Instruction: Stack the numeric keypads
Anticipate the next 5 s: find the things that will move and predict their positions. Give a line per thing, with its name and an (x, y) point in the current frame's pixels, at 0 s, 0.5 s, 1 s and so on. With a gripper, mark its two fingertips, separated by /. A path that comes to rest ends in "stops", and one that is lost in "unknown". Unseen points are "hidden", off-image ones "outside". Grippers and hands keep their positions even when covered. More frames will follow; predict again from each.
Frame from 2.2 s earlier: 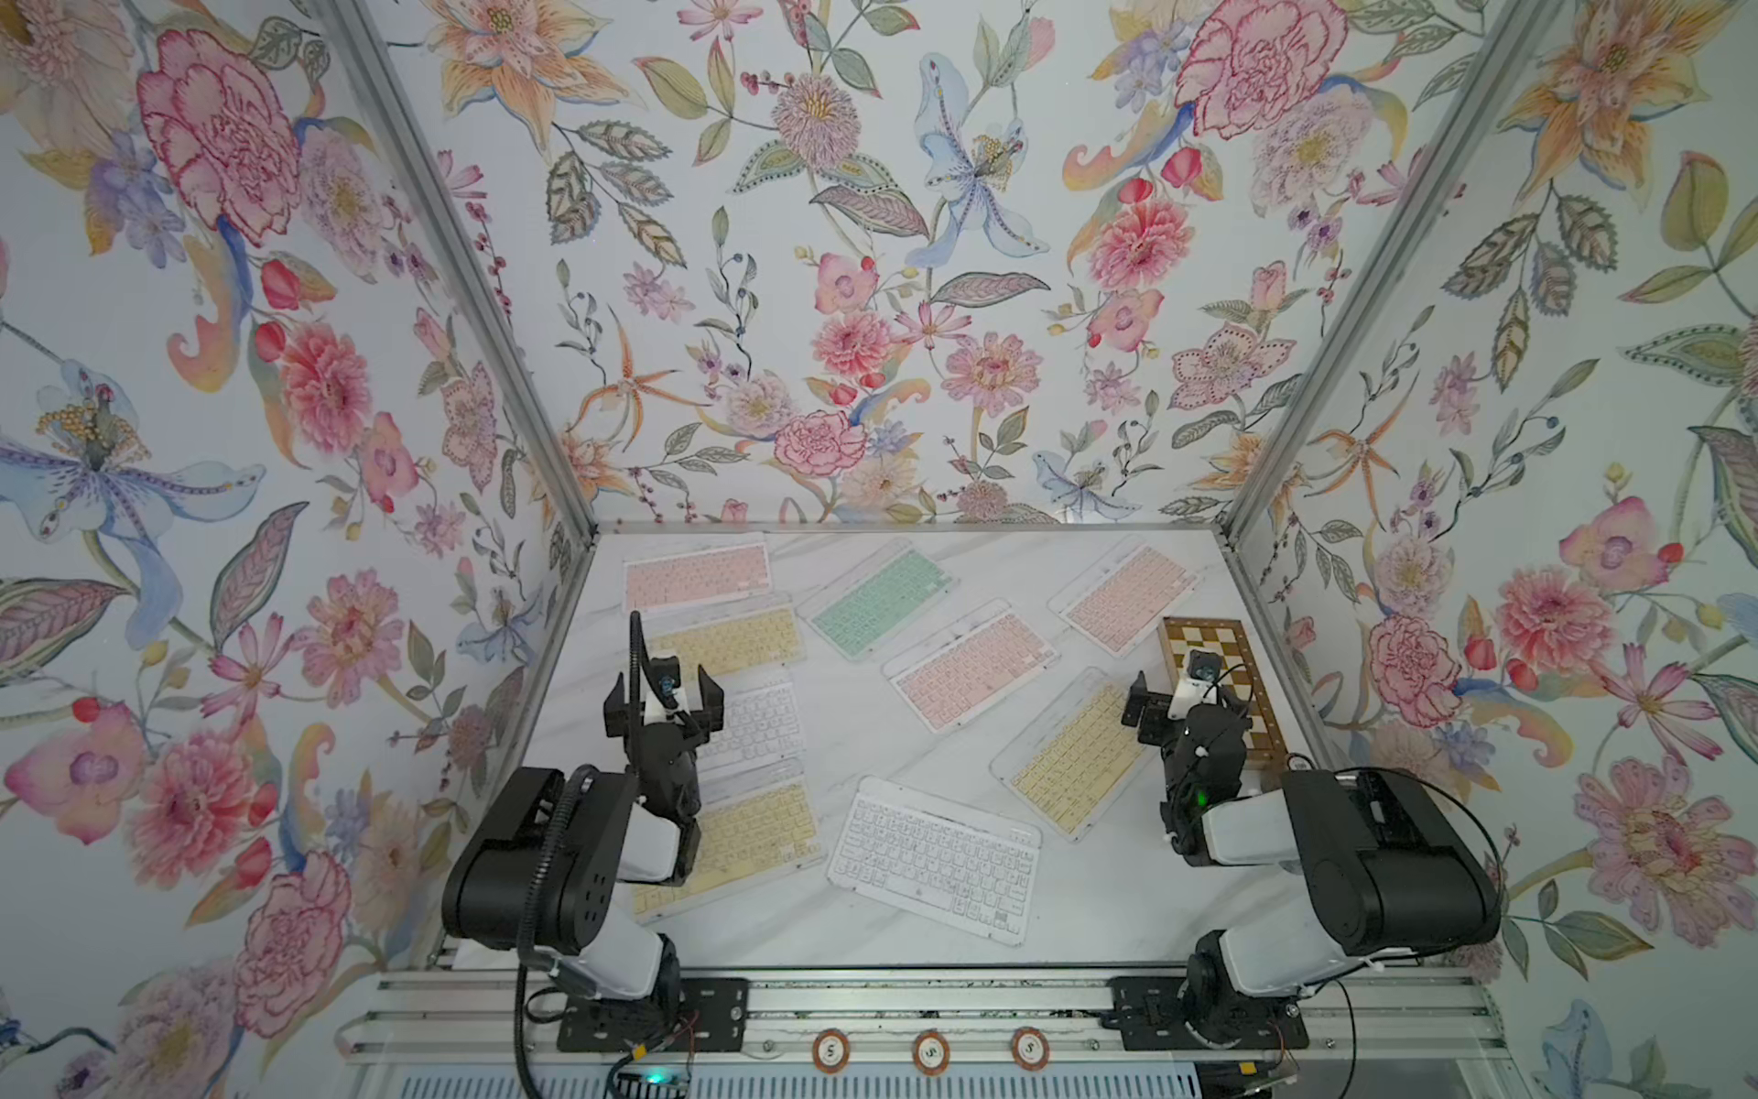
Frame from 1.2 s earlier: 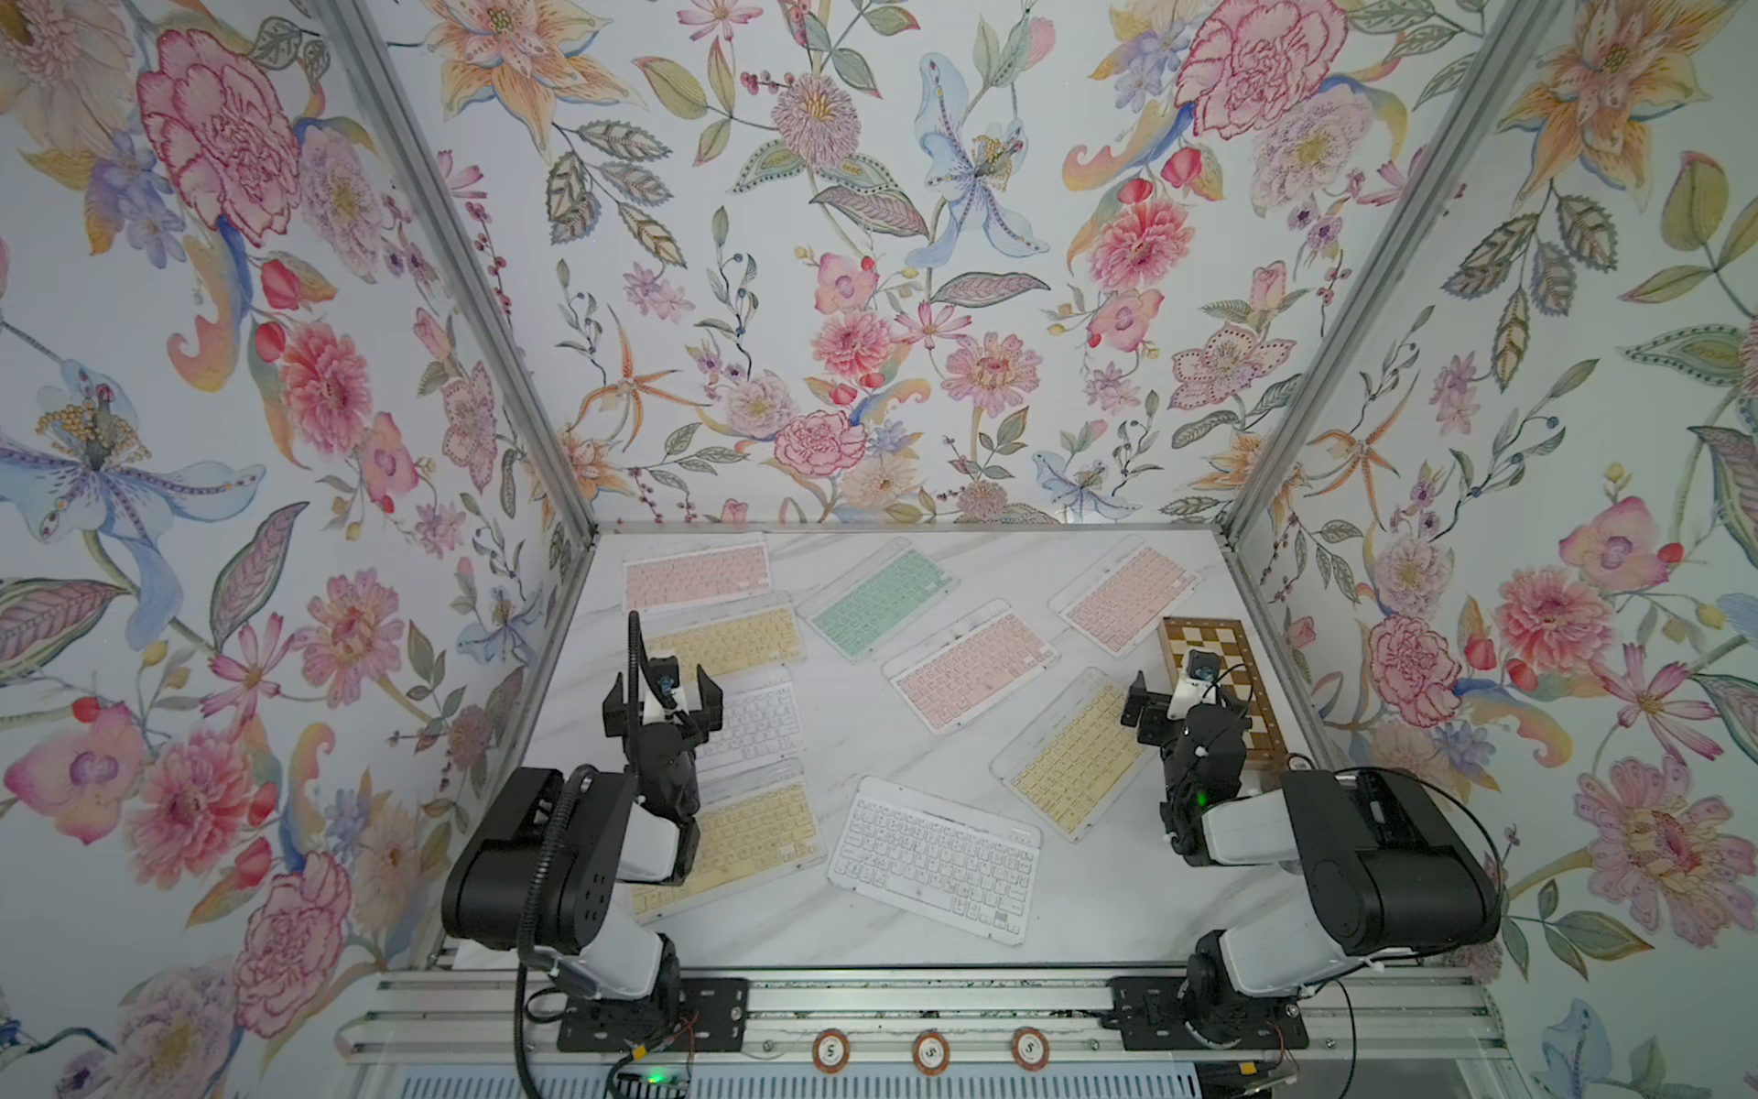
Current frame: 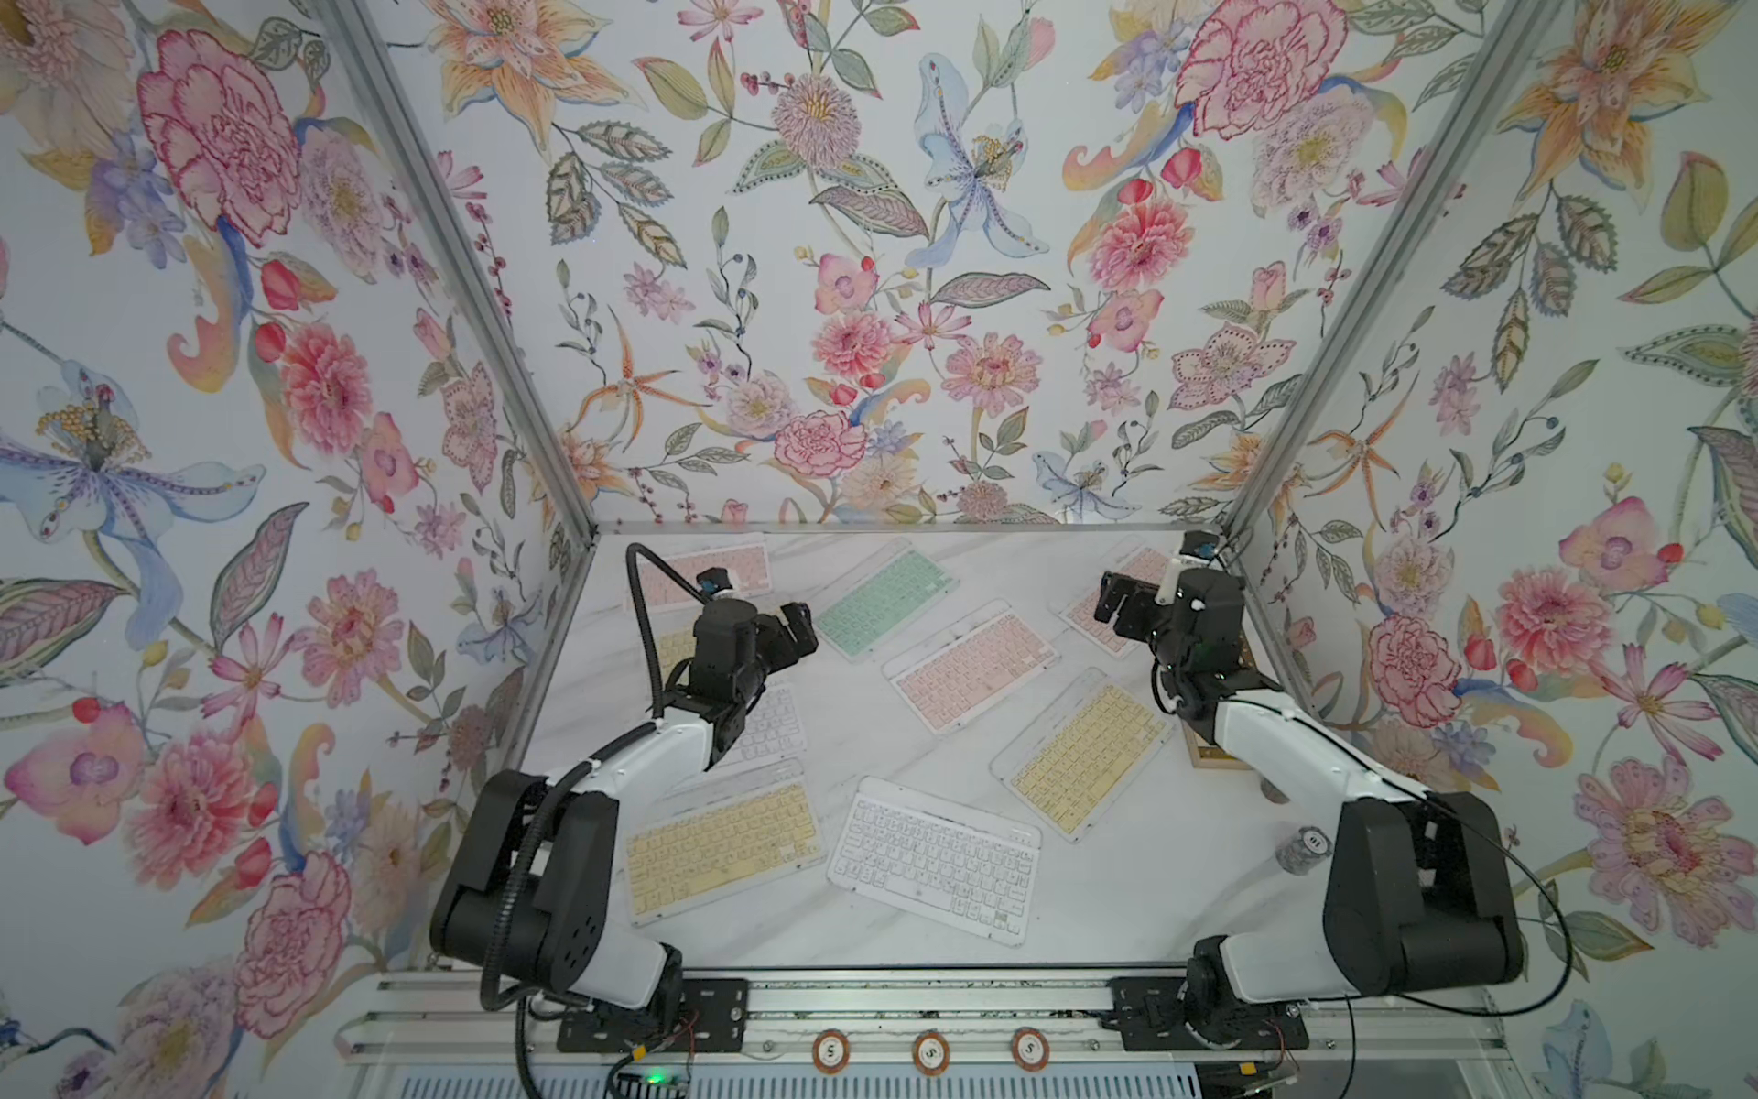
green keyboard: (879, 599) (879, 599) (879, 599) (879, 599) (879, 599) (879, 599) (879, 599) (879, 599) (901, 599) (926, 596) (920, 599)
robot's left gripper: (752, 634)/(808, 610) (856, 655)/(902, 627) (883, 685)/(929, 657) (884, 678)/(933, 653) (837, 620)/(894, 604) (810, 608)/(860, 585) (813, 629)/(862, 604) (816, 622)/(865, 598) (826, 606)/(876, 584) (847, 612)/(898, 594) (845, 643)/(896, 625)
robot's right gripper: (1107, 577)/(1172, 595) (1011, 615)/(1067, 620) (1001, 635)/(1056, 641) (990, 665)/(1046, 672) (978, 585)/(1033, 590) (927, 571)/(974, 575) (916, 557)/(960, 568) (913, 557)/(953, 572) (935, 581)/(977, 599) (977, 578)/(1021, 598) (999, 627)/(1048, 643)

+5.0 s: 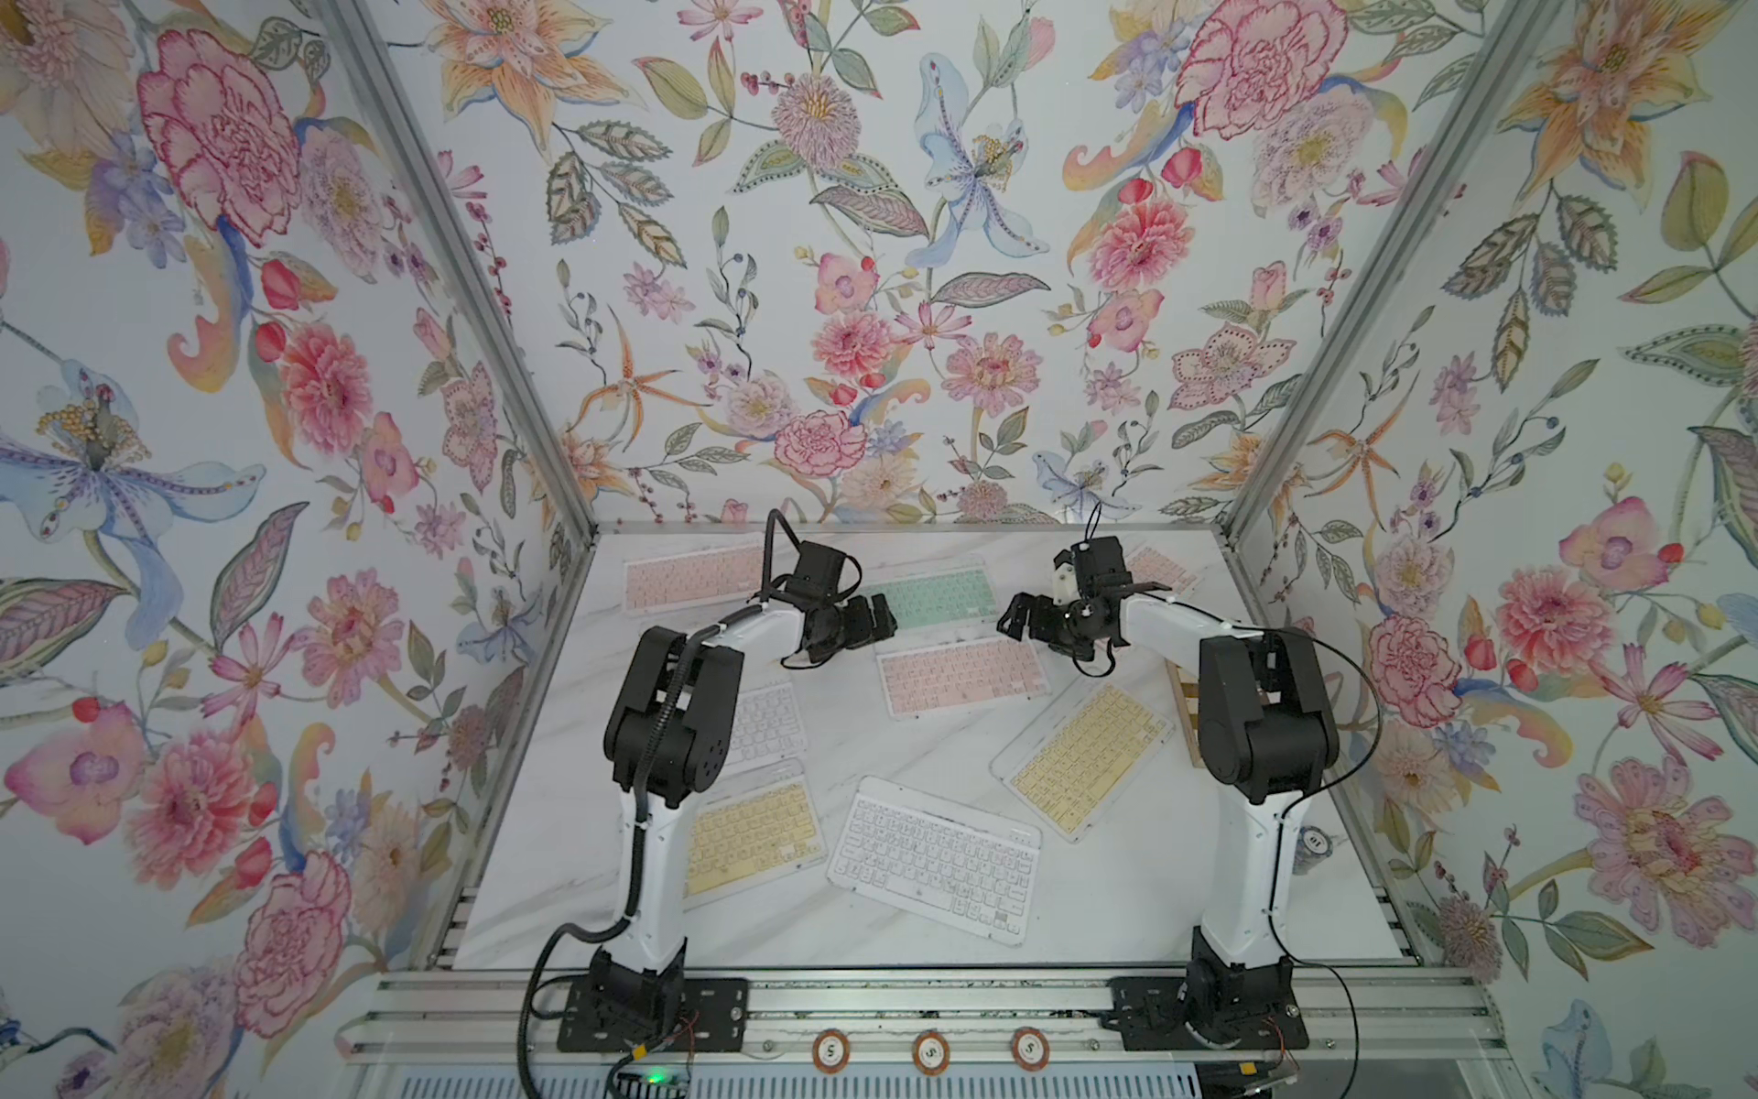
pink keyboard: (959, 670) (928, 690) (923, 690) (923, 690) (923, 690) (923, 689) (923, 687) (923, 687) (923, 686) (924, 682) (926, 672)
robot's right gripper: (999, 627)/(1048, 643) (957, 673)/(1009, 683) (979, 637)/(1021, 659) (967, 628)/(1000, 654) (970, 623)/(997, 651) (968, 626)/(993, 653) (982, 625)/(1010, 651) (971, 619)/(999, 644) (972, 620)/(997, 646) (974, 612)/(998, 638) (977, 590)/(999, 616)

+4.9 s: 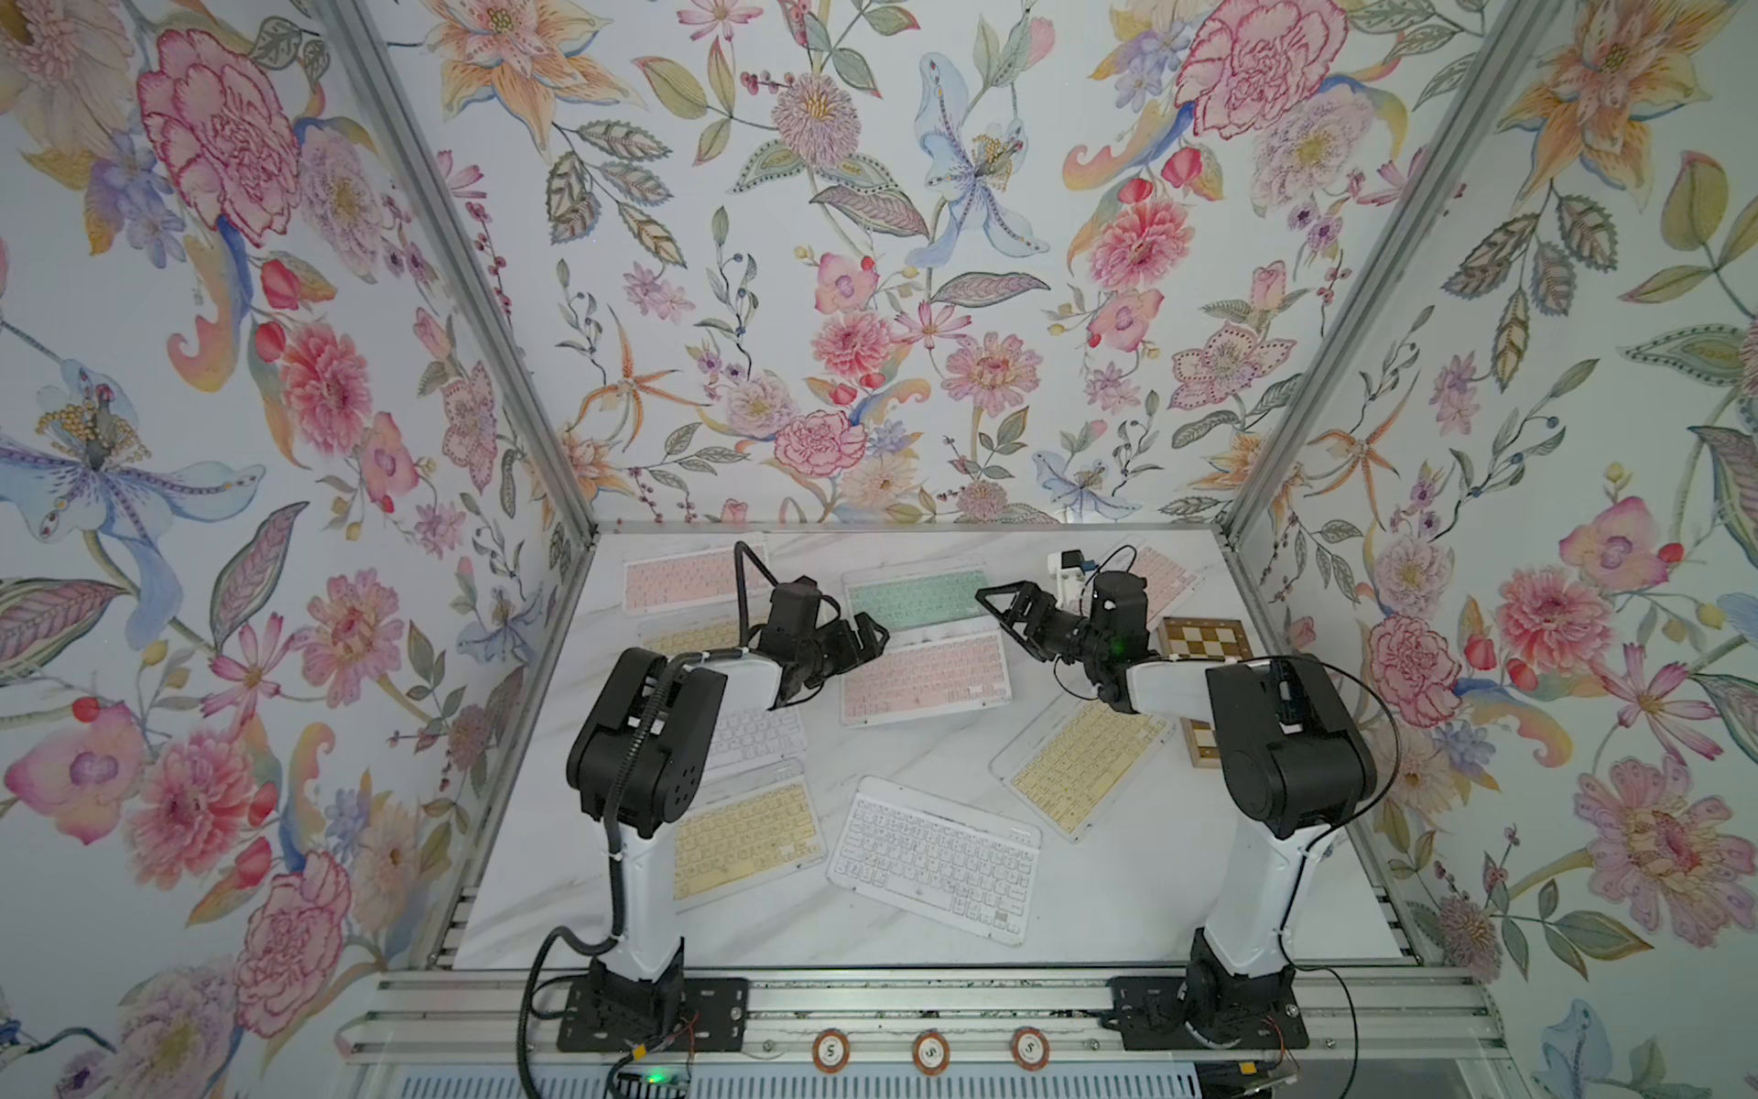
pink keyboard: (926, 676) (928, 657) (923, 659) (918, 662) (912, 673) (909, 681) (917, 658) (925, 634) (930, 612) (922, 594) (920, 591)
robot's left gripper: (844, 660)/(889, 636) (847, 663)/(884, 631) (847, 666)/(881, 632) (861, 676)/(894, 642) (861, 679)/(894, 645) (860, 679)/(894, 646) (859, 679)/(895, 648) (857, 671)/(895, 644) (848, 598)/(892, 576) stops
robot's right gripper: (977, 595)/(999, 621) (978, 559)/(992, 591) (985, 541)/(984, 576) (959, 580)/(960, 624) (962, 573)/(980, 617) (962, 617)/(981, 636) (981, 633)/(987, 637) (992, 611)/(994, 613) (997, 558)/(999, 560) (979, 542)/(980, 543) (974, 538)/(975, 540)

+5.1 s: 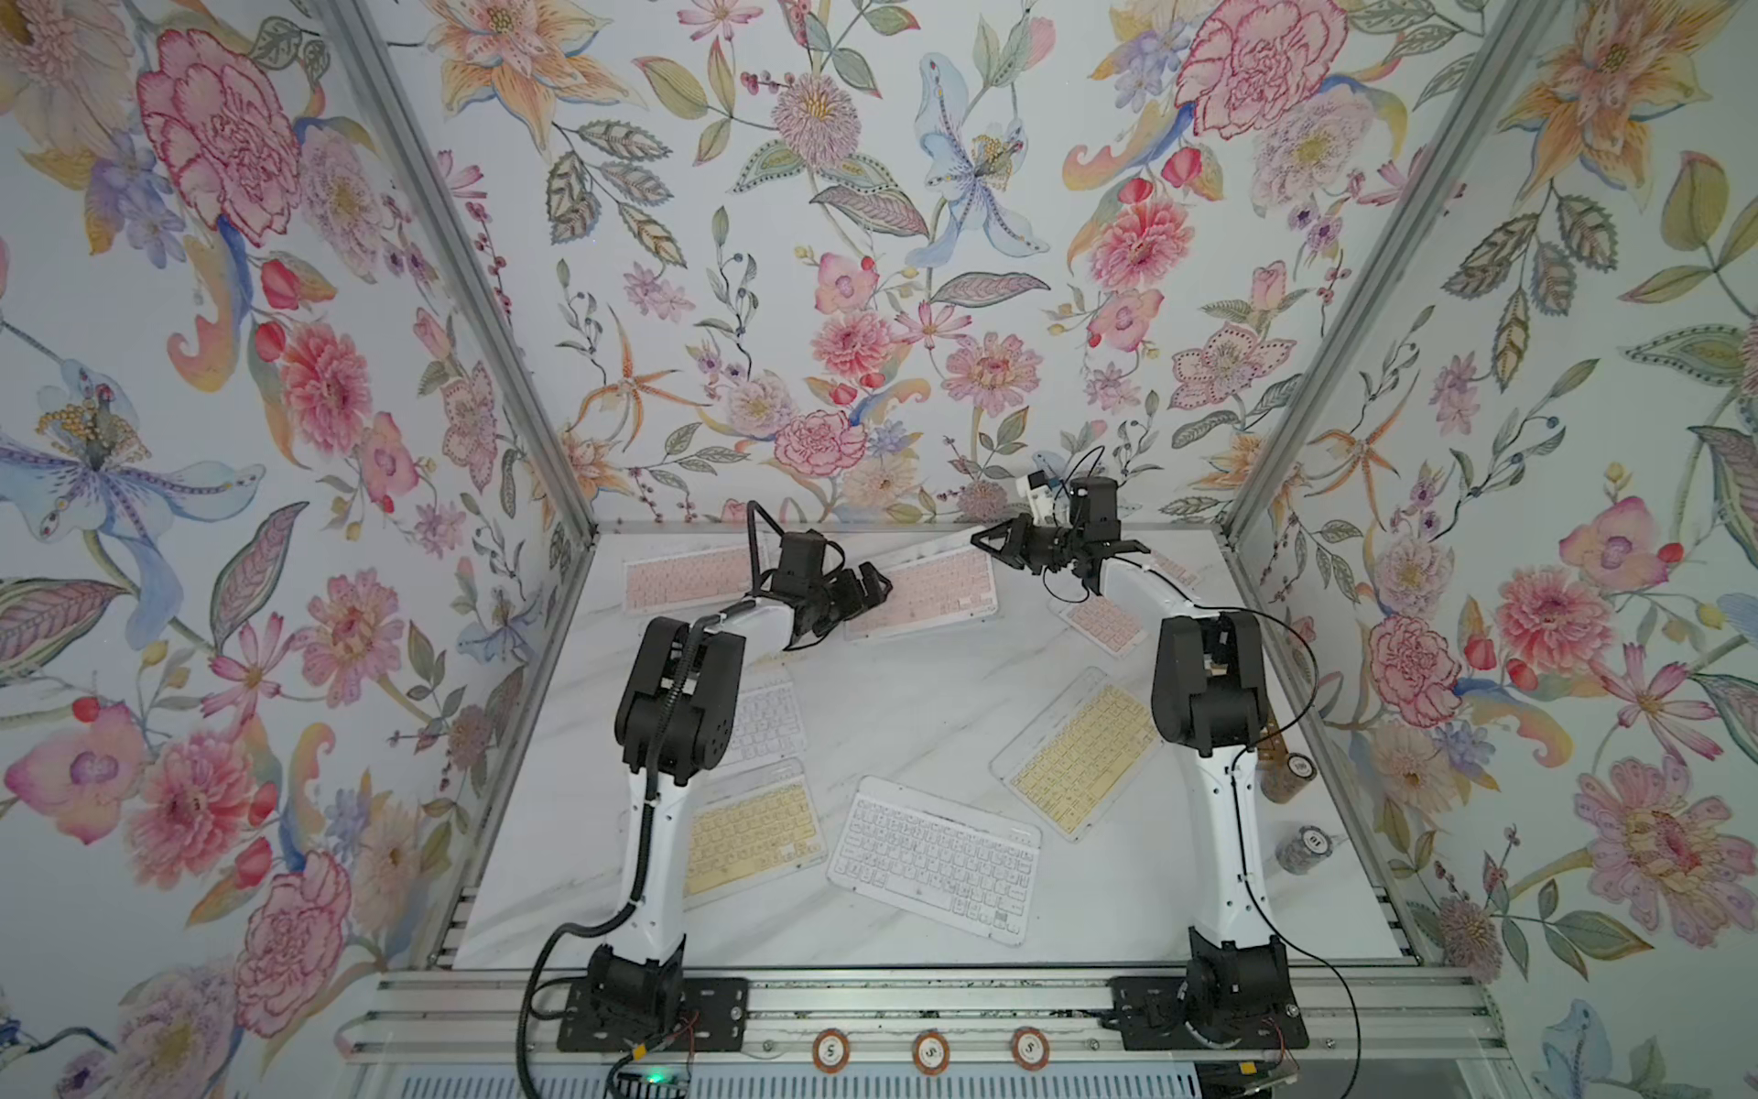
robot's right gripper: (974, 539)/(975, 540) (973, 545)/(977, 548) (973, 545)/(986, 554) (963, 541)/(996, 561) (953, 573)/(991, 593) (948, 595)/(987, 618) (947, 615)/(988, 635) (953, 586)/(997, 603) (939, 579)/(985, 593) stops

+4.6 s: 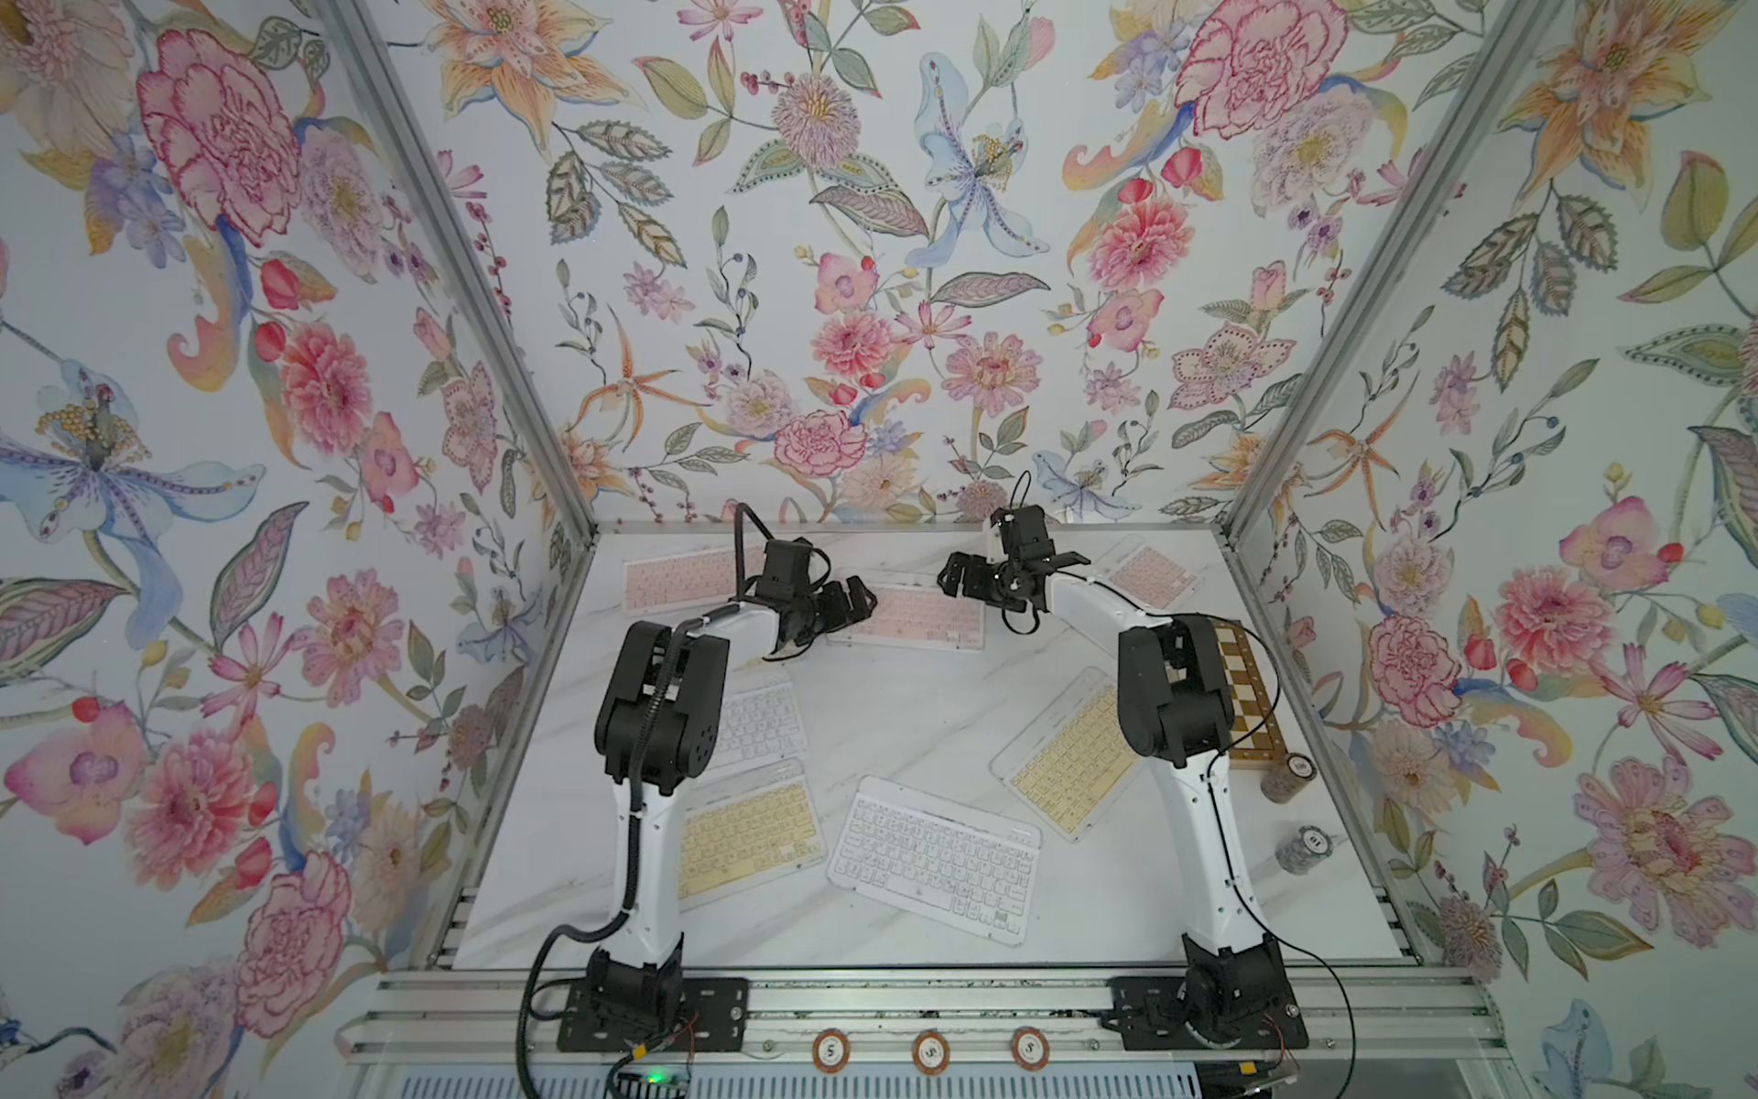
yellow keyboard: (1085, 753) (1085, 753) (1085, 753) (1085, 753) (1085, 753) (1085, 753) (1085, 753) (1085, 753) (1081, 750) (1058, 727) (1048, 717)
robot's left gripper: (829, 621)/(875, 601) (829, 624)/(875, 604) (829, 628)/(875, 607) (829, 630)/(876, 609) (831, 632)/(877, 611) (830, 633)/(878, 614) (808, 641)/(862, 625) (923, 679)/(976, 669) (946, 684)/(996, 673) (927, 689)/(976, 675) (921, 684)/(969, 669)
robot's right gripper: (939, 579)/(987, 591) (932, 578)/(981, 589) (931, 578)/(981, 588) (930, 577)/(980, 586) (928, 571)/(978, 579) (940, 579)/(990, 587) (973, 607)/(1025, 619) (1058, 693)/(1118, 717) (1059, 773)/(1121, 801) (990, 753)/(1046, 779) (1068, 679)/(1119, 712)

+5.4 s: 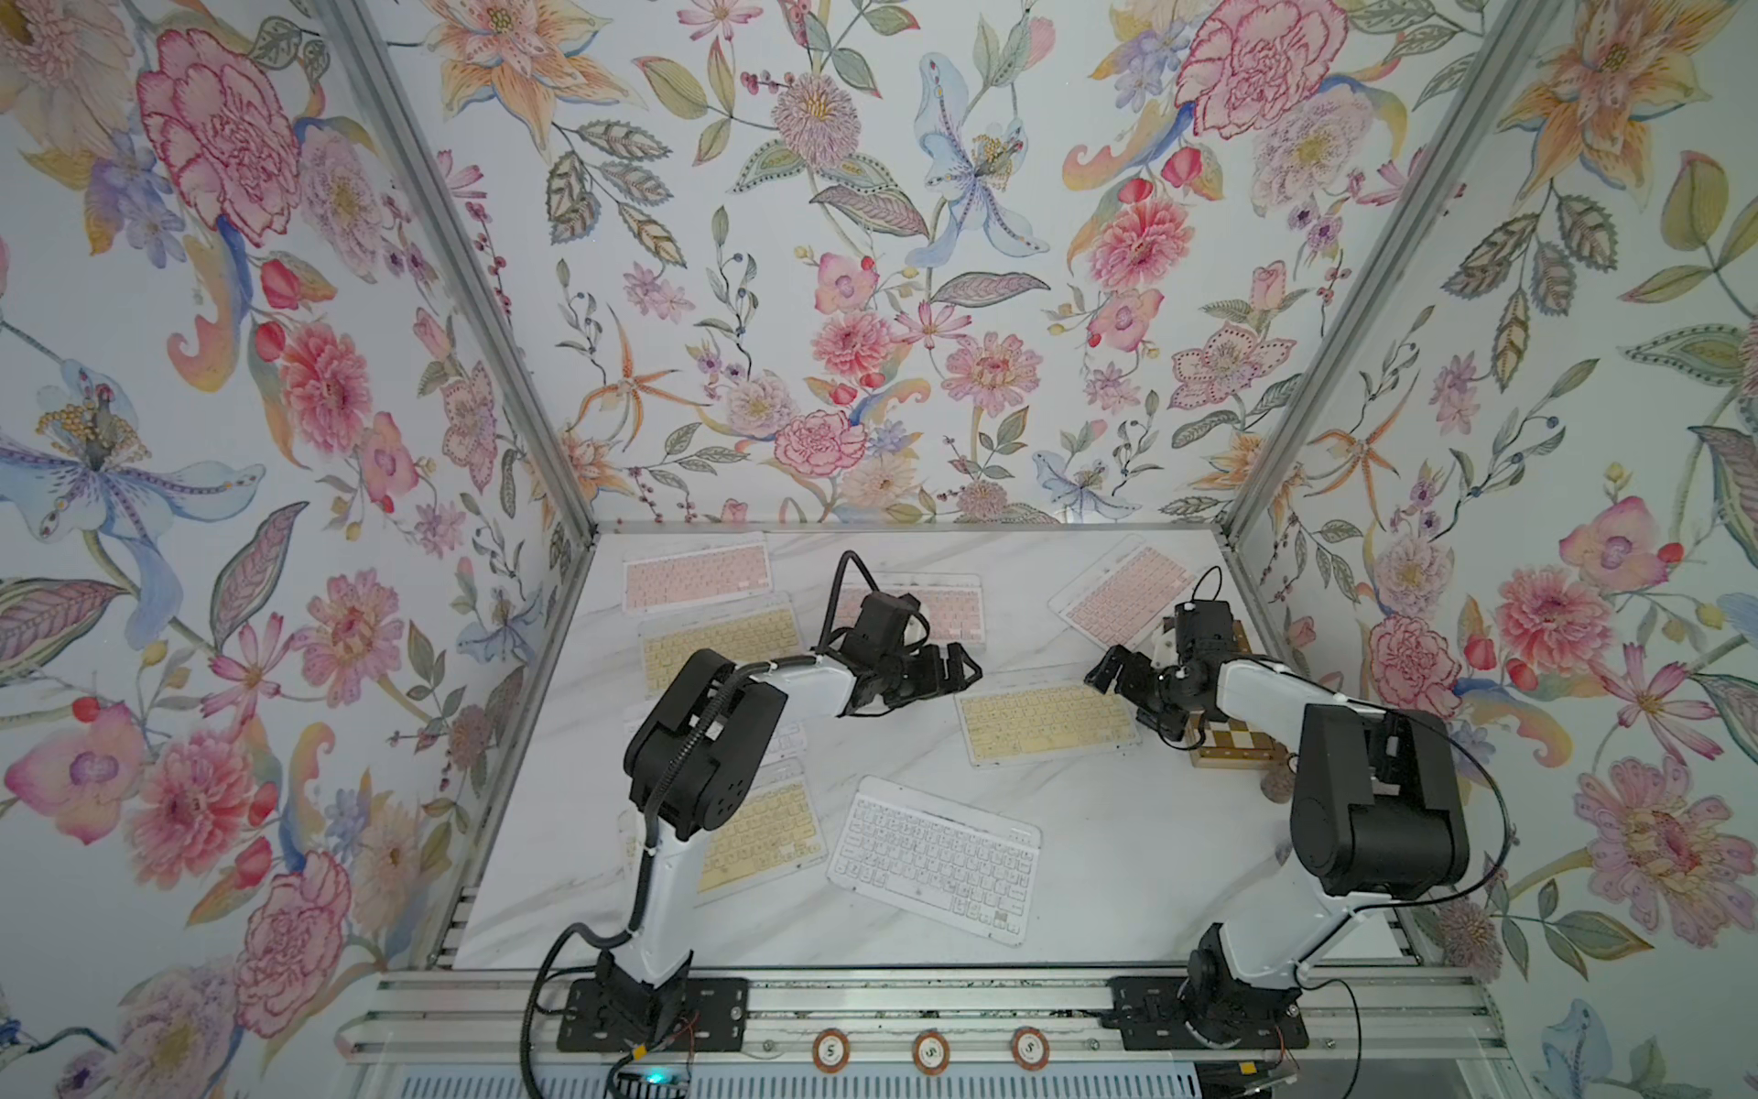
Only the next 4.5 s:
yellow keyboard: (1047, 717) (988, 712) (959, 707) (959, 706) (959, 706) (959, 706) (959, 704) (961, 698) (965, 689) (967, 677)
robot's left gripper: (932, 687)/(981, 673) (907, 675)/(956, 661) (864, 674)/(913, 657) (876, 676)/(925, 661) (879, 674)/(928, 659) (879, 674)/(928, 659) (879, 673)/(928, 659) (881, 671)/(929, 656) (885, 669)/(925, 645) (885, 670)/(922, 640)
robot's right gripper: (1087, 681)/(1137, 717) (1021, 693)/(1072, 721) (1032, 658)/(1076, 689) (1016, 649)/(1050, 683) (1018, 643)/(1048, 679) (1018, 646)/(1048, 682) (1014, 645)/(1044, 681) (1015, 643)/(1044, 680) (1024, 621)/(1048, 658) (1029, 589)/(1043, 623)

